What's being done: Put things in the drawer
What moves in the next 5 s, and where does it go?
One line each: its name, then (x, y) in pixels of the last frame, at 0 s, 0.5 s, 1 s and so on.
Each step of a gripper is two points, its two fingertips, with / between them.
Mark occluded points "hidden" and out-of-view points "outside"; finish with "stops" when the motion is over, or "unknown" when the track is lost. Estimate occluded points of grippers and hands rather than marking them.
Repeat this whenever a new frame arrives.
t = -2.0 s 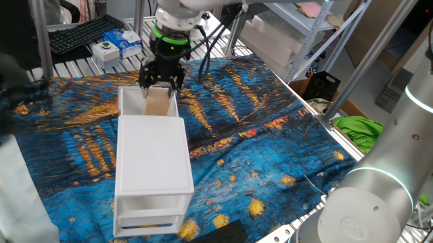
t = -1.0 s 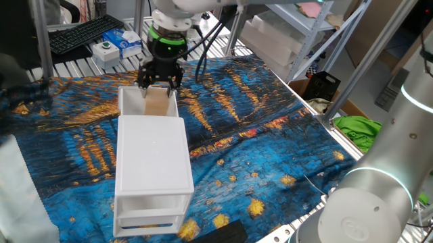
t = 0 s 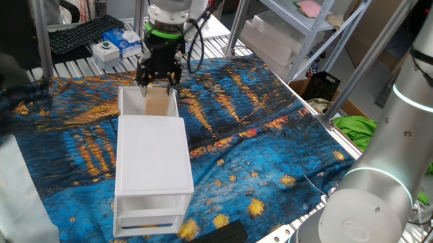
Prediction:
gripper: (146, 96)/(166, 95) (145, 96)/(166, 95) (145, 97)/(165, 96) (142, 100)/(163, 99) (142, 101)/(162, 99) (142, 102)/(161, 101) (141, 103)/(161, 102) (141, 103)/(161, 102) (141, 103)/(161, 103) (140, 103)/(161, 103) (139, 101)/(165, 100)

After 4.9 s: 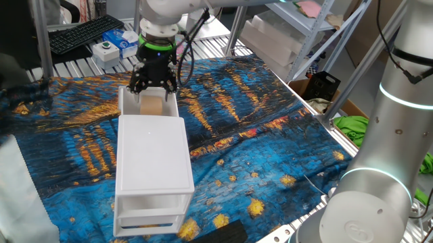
gripper: (138, 102)/(165, 101) (141, 97)/(167, 96) (144, 91)/(164, 90) (144, 88)/(163, 87) (144, 89)/(162, 88) (147, 89)/(157, 88) (152, 89)/(152, 89) (152, 89)/(152, 89) (153, 89)/(153, 89) (151, 86)/(151, 86) (147, 80)/(147, 80)

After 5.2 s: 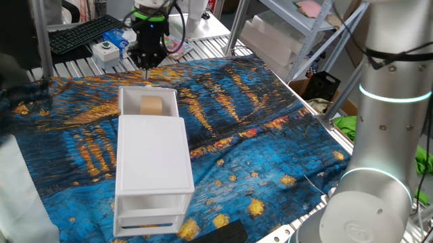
gripper: (146, 79)/(146, 79) (144, 78)/(148, 77) (139, 78)/(151, 78) (140, 82)/(152, 82) (142, 85)/(154, 85) (143, 90)/(155, 90) stops

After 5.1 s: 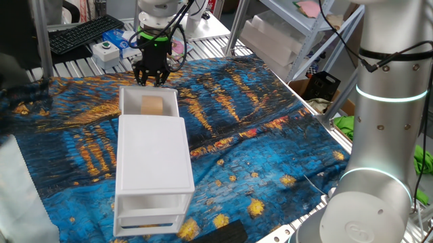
brown tape roll: (152, 109) (157, 117) (158, 118) (157, 118) (157, 119) (157, 119) (156, 120) (156, 121) (157, 122) stops
white plastic drawer: (151, 120) (155, 129) (158, 131) (157, 132) (157, 132) (157, 132) (156, 133) (156, 134) (156, 136) stops
white plastic drawer cabinet: (153, 173) (159, 184) (162, 188) stops
gripper: (145, 92)/(154, 92) (151, 100)/(158, 101) (149, 99)/(157, 99) (150, 100)/(158, 100) (149, 100)/(157, 100) (148, 100)/(156, 100) (149, 101)/(157, 101) (150, 102)/(157, 102) (149, 103)/(157, 103) (150, 104)/(158, 104) (151, 106)/(159, 106)

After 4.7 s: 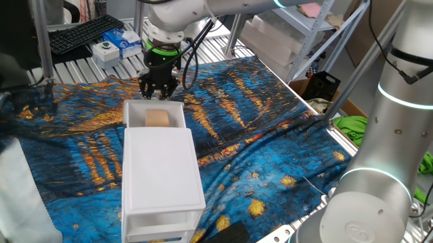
brown tape roll: (157, 124) (158, 126) (158, 127) (159, 128) (160, 129) stops
white plastic drawer: (157, 138) (158, 140) (158, 141) (158, 142) (159, 144) stops
gripper: (150, 105)/(158, 105) (151, 107)/(159, 107) (151, 107)/(159, 108) (152, 109)/(160, 109) (153, 110)/(161, 110) stops

